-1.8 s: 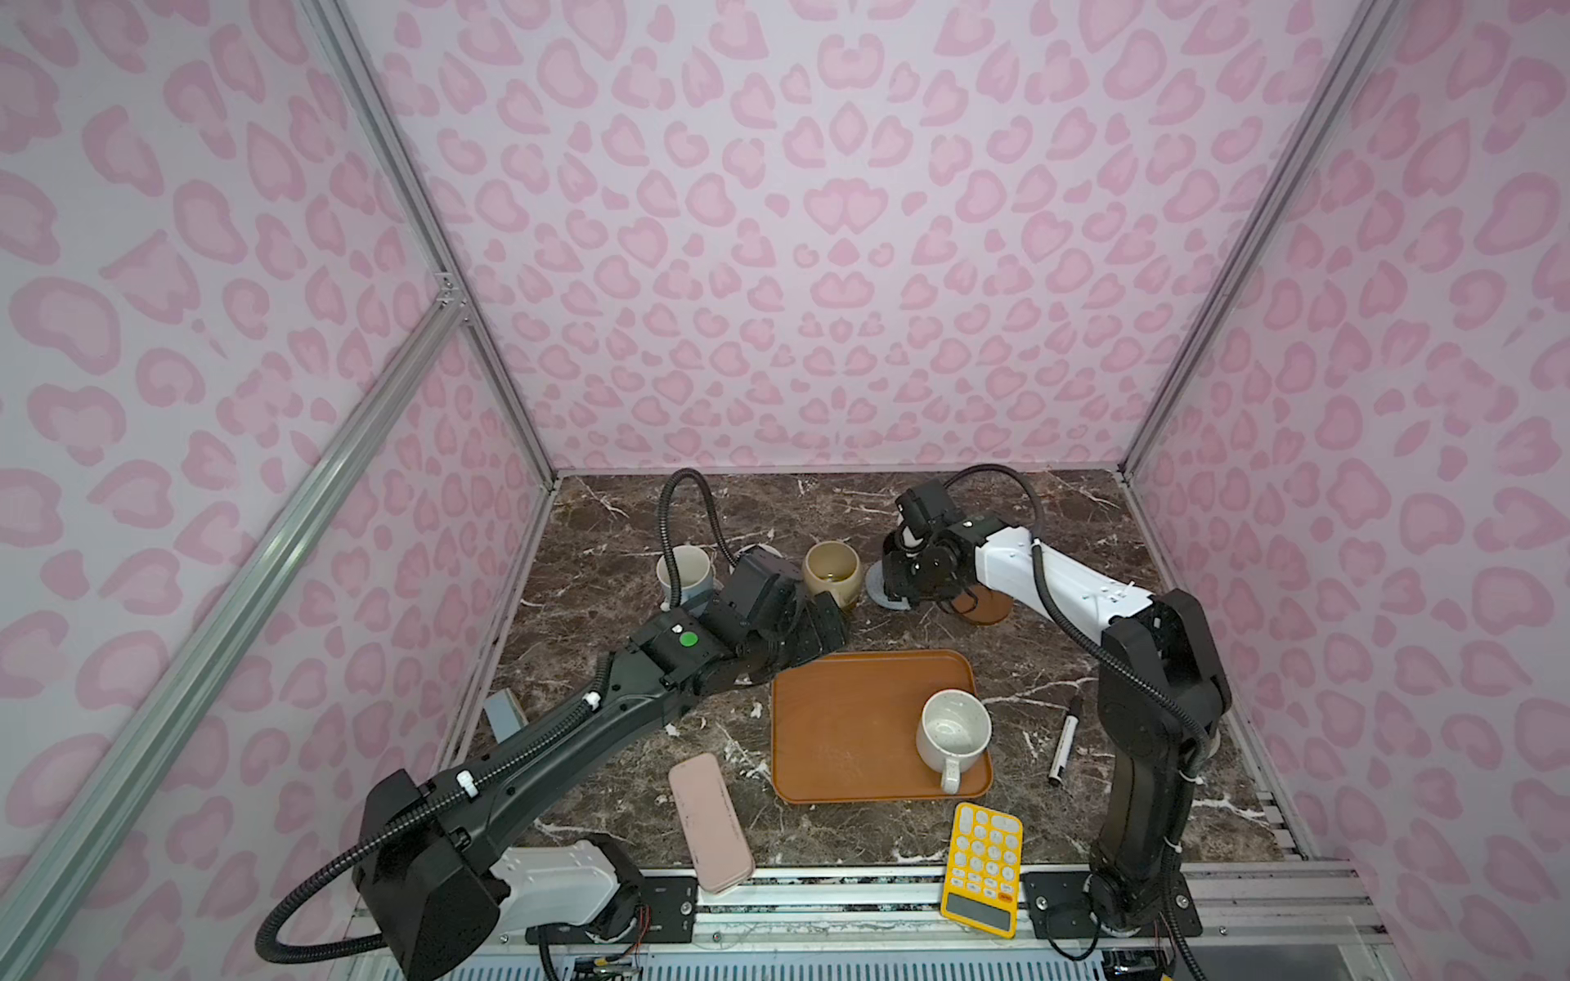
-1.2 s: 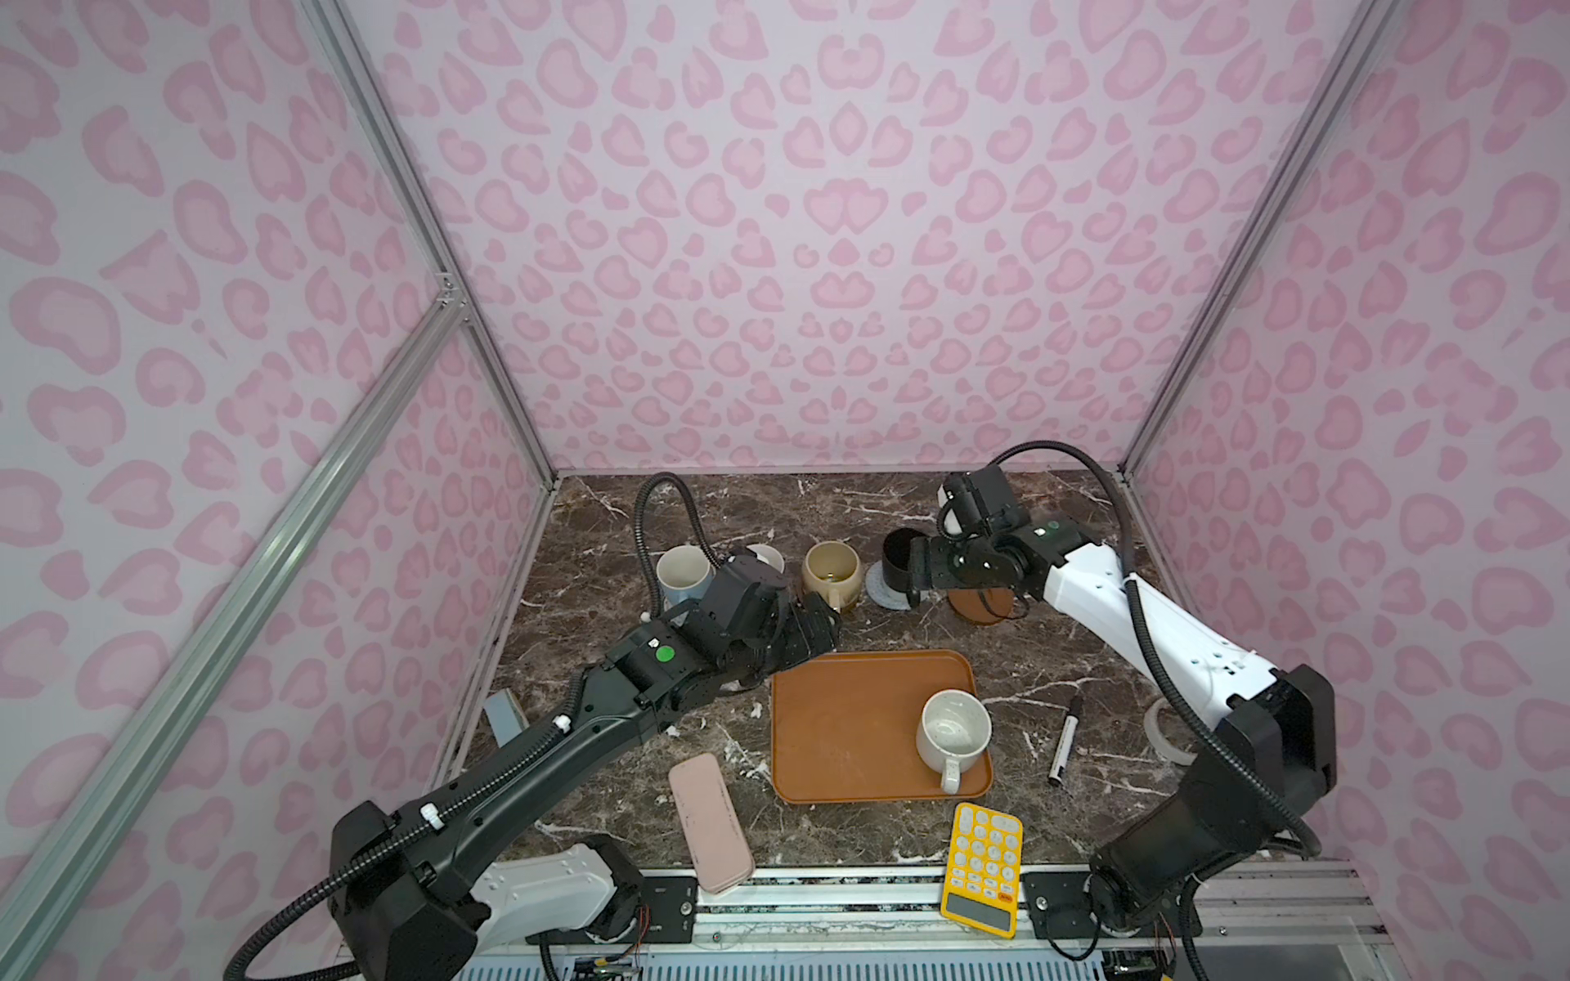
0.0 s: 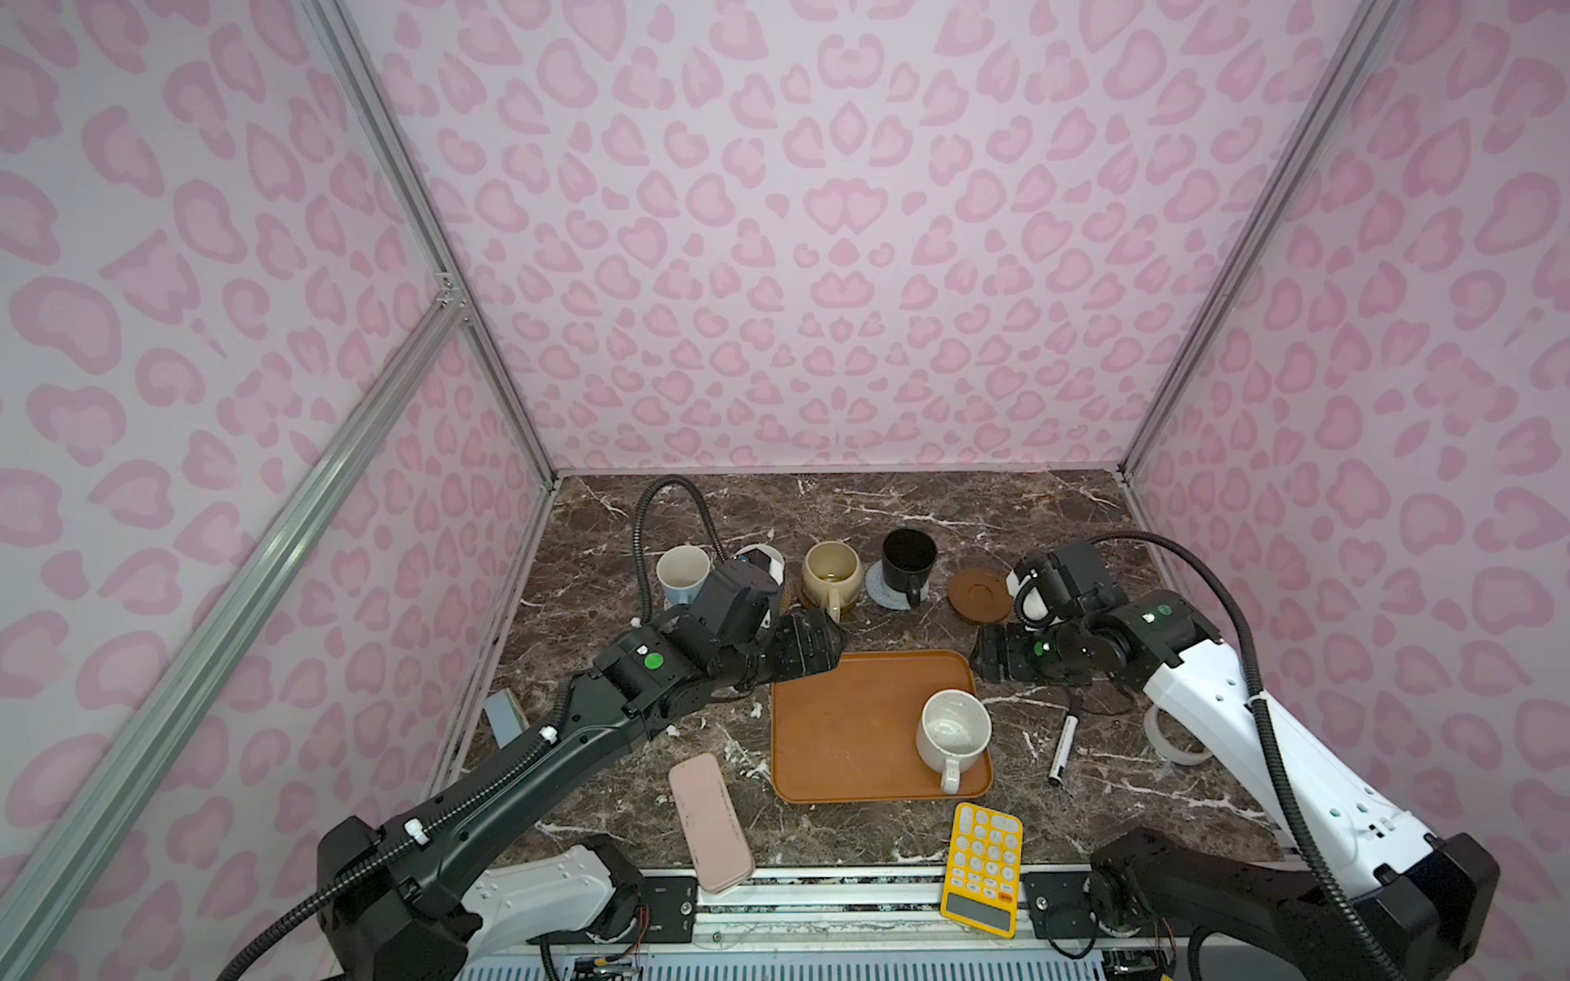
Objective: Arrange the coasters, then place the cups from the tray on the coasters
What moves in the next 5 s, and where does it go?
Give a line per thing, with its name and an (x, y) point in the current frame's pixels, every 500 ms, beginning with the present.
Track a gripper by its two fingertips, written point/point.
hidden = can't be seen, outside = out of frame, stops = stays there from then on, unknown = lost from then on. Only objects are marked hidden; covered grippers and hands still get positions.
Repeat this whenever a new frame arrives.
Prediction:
white mug: (952, 733) (952, 733) (951, 733) (946, 730) (945, 727) (945, 720) (946, 712) (945, 708) (945, 704) (944, 697) (942, 688)
robot's left gripper: (790, 650)/(845, 636) (807, 663)/(861, 650) (822, 683)/(872, 665) (819, 692)/(869, 671) (816, 689)/(864, 667) stops
robot's right gripper: (971, 663)/(1030, 667) (945, 742)/(1006, 733) (936, 771)/(985, 764) (947, 766)/(973, 762) (951, 760)/(968, 757) (953, 748)/(964, 746) (955, 741)/(966, 739) (944, 745)/(969, 740) (953, 733)/(963, 731) (951, 726)/(962, 724) (947, 716)/(957, 714)

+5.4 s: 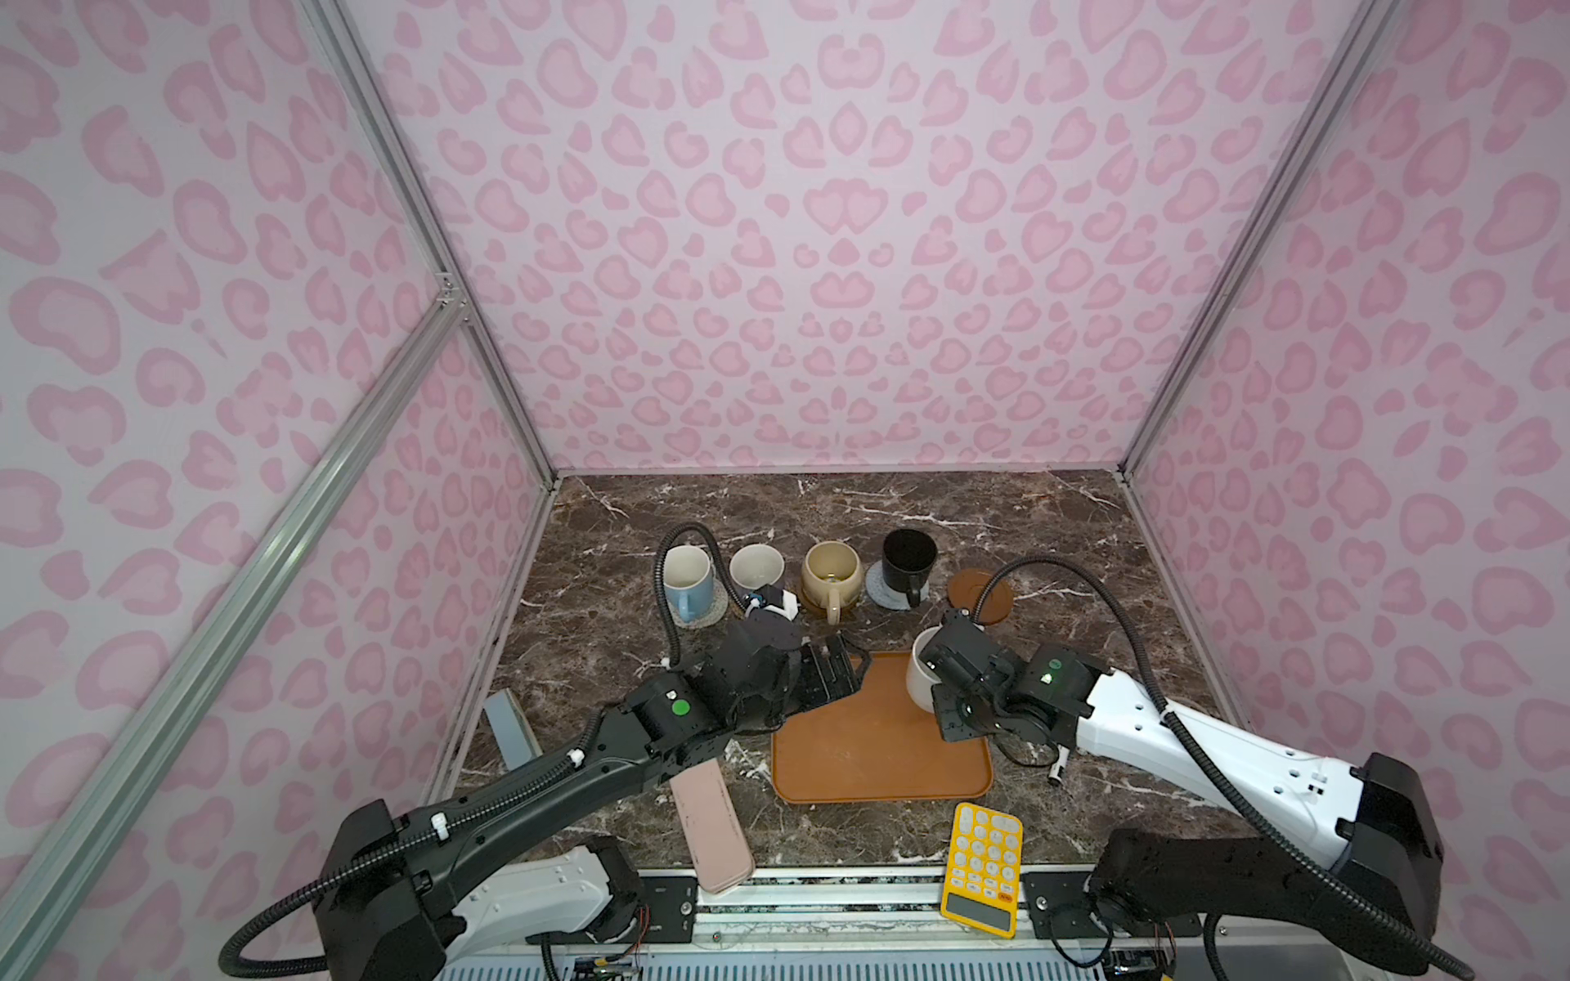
white mug: (942, 672) (979, 639) (1011, 605) (1017, 581) (1010, 572) (1008, 569) (996, 567) stops
robot's left gripper: (818, 676)/(867, 656) (838, 646)/(888, 629) (860, 615)/(911, 598) (867, 571)/(919, 553) (876, 565)/(928, 546) (883, 564)/(935, 546) (875, 576)/(927, 559) (868, 583)/(920, 566) (861, 586)/(913, 569) (827, 574)/(881, 557) (646, 598)/(712, 584)
robot's right gripper: (949, 707)/(959, 705) (978, 674)/(989, 674) (1021, 635)/(1032, 636) (1023, 609)/(1033, 610) (1016, 597)/(1026, 599) (1011, 590)/(1020, 591) (988, 586)/(997, 586) (989, 596)/(998, 596) (985, 600)/(1001, 600) (992, 590)/(1025, 591) (1056, 598)/(1118, 625)

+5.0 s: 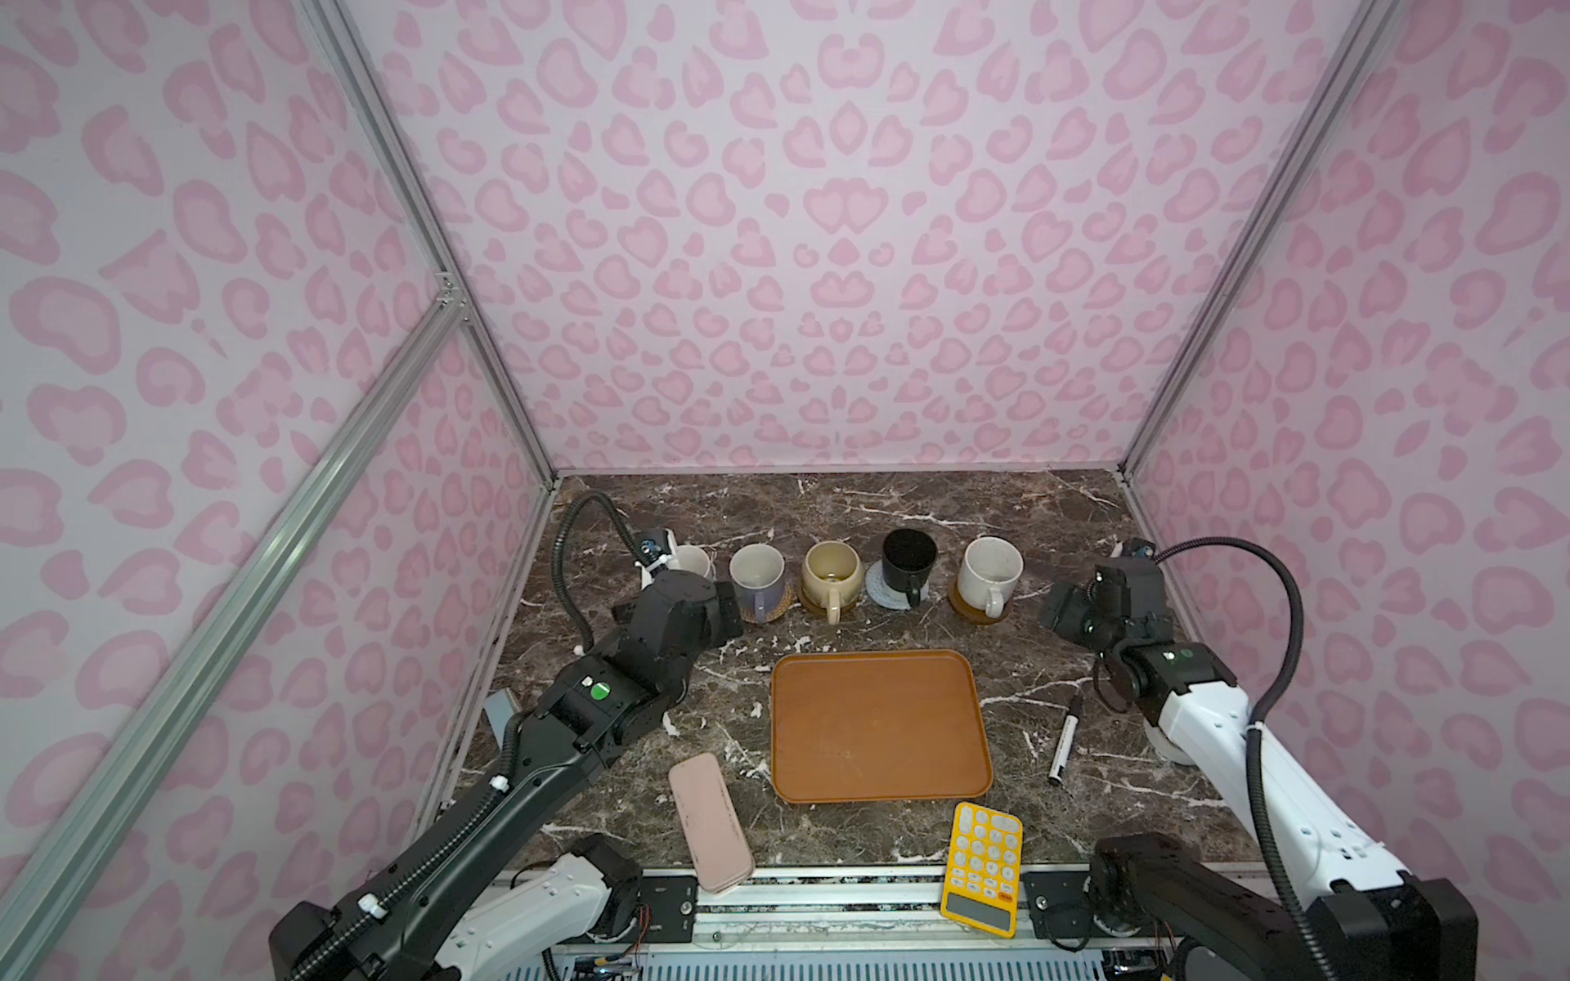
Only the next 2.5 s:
robot's left gripper: (657, 595)/(723, 581) (561, 621)/(625, 596) (570, 617)/(629, 597) (594, 607)/(652, 596) (600, 602)/(657, 594) unknown

